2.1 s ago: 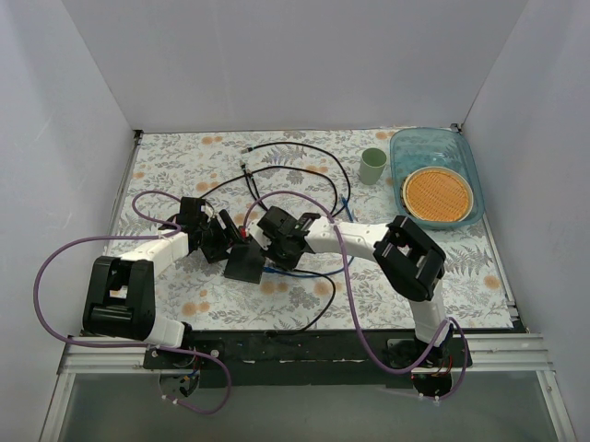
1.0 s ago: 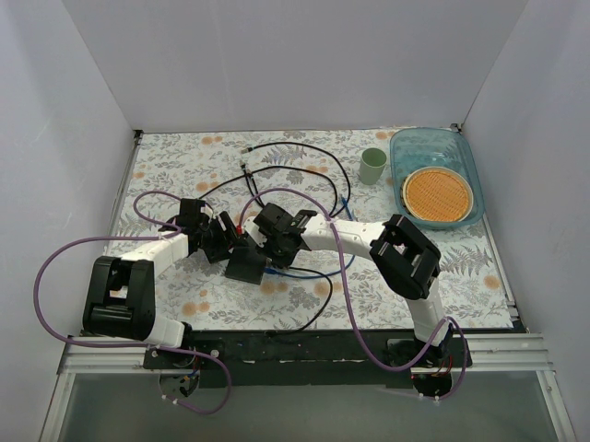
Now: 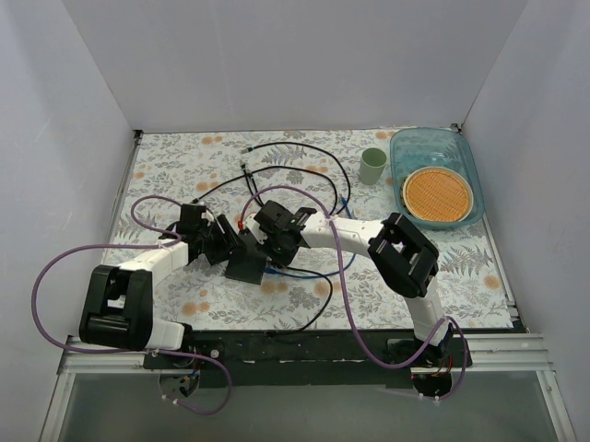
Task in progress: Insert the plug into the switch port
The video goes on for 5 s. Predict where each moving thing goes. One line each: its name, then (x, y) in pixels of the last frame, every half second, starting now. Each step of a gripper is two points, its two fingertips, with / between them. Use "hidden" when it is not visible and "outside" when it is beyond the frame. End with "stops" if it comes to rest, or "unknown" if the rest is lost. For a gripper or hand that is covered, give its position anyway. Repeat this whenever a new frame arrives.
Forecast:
robot's left gripper: (233, 256)/(246, 246) (235, 255)/(248, 247) (236, 255)/(249, 247) (233, 257)/(253, 246) (227, 258)/(247, 244) (221, 248)/(242, 233) (210, 227)/(233, 212) (205, 215)/(231, 198) (207, 214)/(233, 198) (207, 217)/(233, 201) (207, 224)/(233, 208)
robot's right gripper: (278, 265)/(278, 265) (277, 260)/(277, 260) (278, 263)/(278, 263) (277, 263)/(277, 263) (273, 271)/(279, 260) (287, 221)/(302, 209) (266, 200)/(281, 190) (249, 193)/(263, 186) (253, 188)/(265, 185) (253, 190)/(256, 189) (262, 191)/(262, 191)

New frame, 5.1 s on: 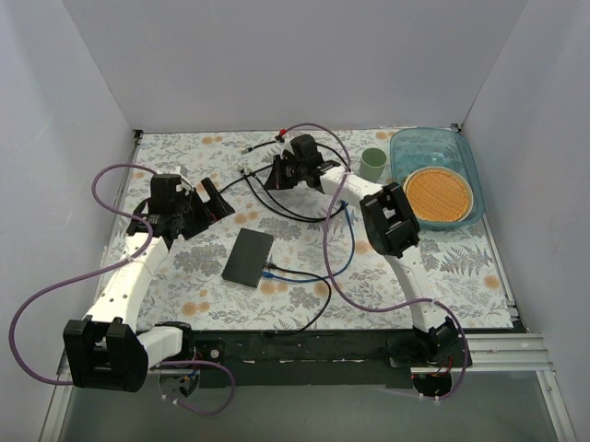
long black cable with plugs: (288, 190) (290, 189) (292, 200) (292, 200) (293, 200) (294, 201) (296, 202) (300, 208) (304, 216) (305, 220) (306, 226)
robot's left gripper: (207, 225)/(233, 209) (212, 226)/(237, 211) (229, 237)/(248, 223) (220, 238)/(242, 223) (215, 240)/(238, 224) (213, 240)/(236, 224) (213, 239)/(236, 223) (225, 234)/(244, 220) (247, 233)/(263, 223) (258, 230)/(265, 226) (262, 230)/(264, 228)
robot's right gripper: (265, 187)/(265, 187) (279, 181)/(279, 181) (295, 233)/(295, 233) (259, 226)/(264, 220) (255, 229)/(261, 223) (251, 222)/(252, 222) (270, 217)/(270, 217) (278, 221)/(278, 221) (273, 236)/(273, 236) (271, 236)/(271, 236) (270, 239)/(276, 231)

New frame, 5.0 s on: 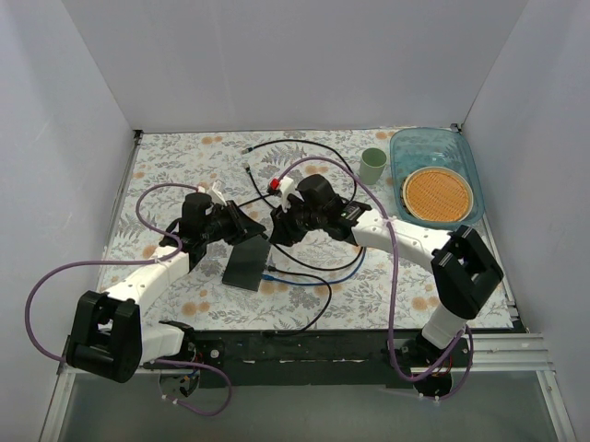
robot's left gripper: (262, 229)/(264, 227) (257, 229)/(258, 227) (256, 232)/(257, 229) (256, 232)/(257, 229) (256, 232)/(258, 229) (256, 231)/(258, 228) (256, 231)/(258, 228) (256, 230)/(258, 228) (242, 236)/(262, 215) (218, 233)/(240, 213) (222, 246)/(244, 229)
robot's right gripper: (270, 240)/(275, 233) (264, 241)/(273, 228) (263, 239)/(273, 226) (262, 240)/(270, 228) (262, 240)/(269, 231) (264, 241)/(267, 238) (263, 242)/(269, 235) (265, 238)/(265, 238) (272, 241)/(272, 241) (280, 249)/(280, 249) (285, 262)/(285, 262)

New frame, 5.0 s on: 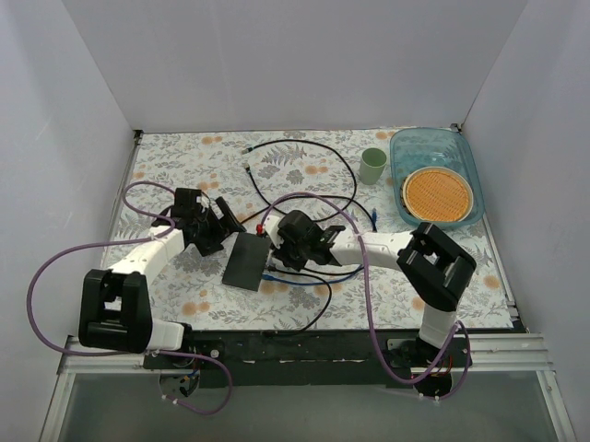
robot's left gripper: (222, 246)/(244, 229) (228, 253)/(248, 237) (231, 251)/(250, 237) (232, 251)/(250, 237) (232, 251)/(250, 237) (233, 251)/(251, 237) (233, 252)/(251, 238) (233, 252)/(251, 239) (236, 251)/(253, 239) (238, 251)/(254, 240) (243, 254)/(258, 243)

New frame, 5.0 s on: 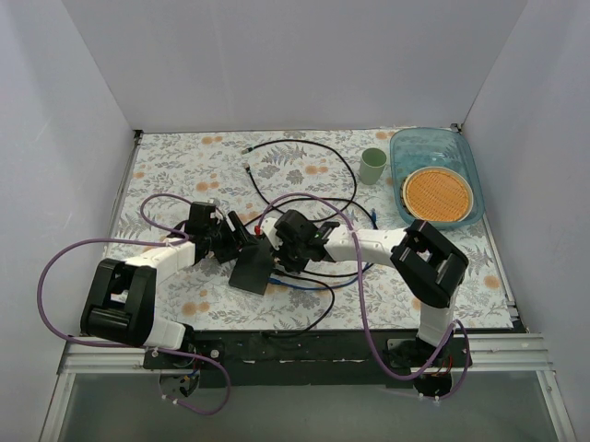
black network switch: (254, 265) (256, 267) (262, 271) (264, 272) (267, 272) (264, 271) (263, 273) (265, 274) stops
short black cable with plug: (334, 297) (336, 300) (344, 306) (347, 307) (351, 307) (348, 305) (348, 305) (352, 302) (357, 299) stops
blue network cable: (354, 279) (356, 281) (362, 283) (365, 283) (367, 283) (365, 282) (364, 283) (365, 278) (365, 273) stops
robot's left gripper: (243, 254)/(258, 243) (246, 256)/(262, 245) (251, 260)/(268, 250) (256, 261)/(273, 252) (257, 260)/(275, 251) (255, 260)/(272, 251) (251, 263)/(271, 252) (249, 268)/(273, 255) (249, 224)/(274, 211) (225, 220)/(250, 204) (227, 220)/(251, 204)
robot's right gripper: (287, 267)/(287, 267) (289, 269)/(289, 269) (295, 271)/(295, 271) (299, 273)/(299, 273) (299, 272)/(299, 272) (297, 270)/(297, 270) (295, 271)/(295, 271) (286, 265)/(297, 250) (276, 238)/(292, 221) (255, 199)/(272, 185) (260, 205)/(275, 195)

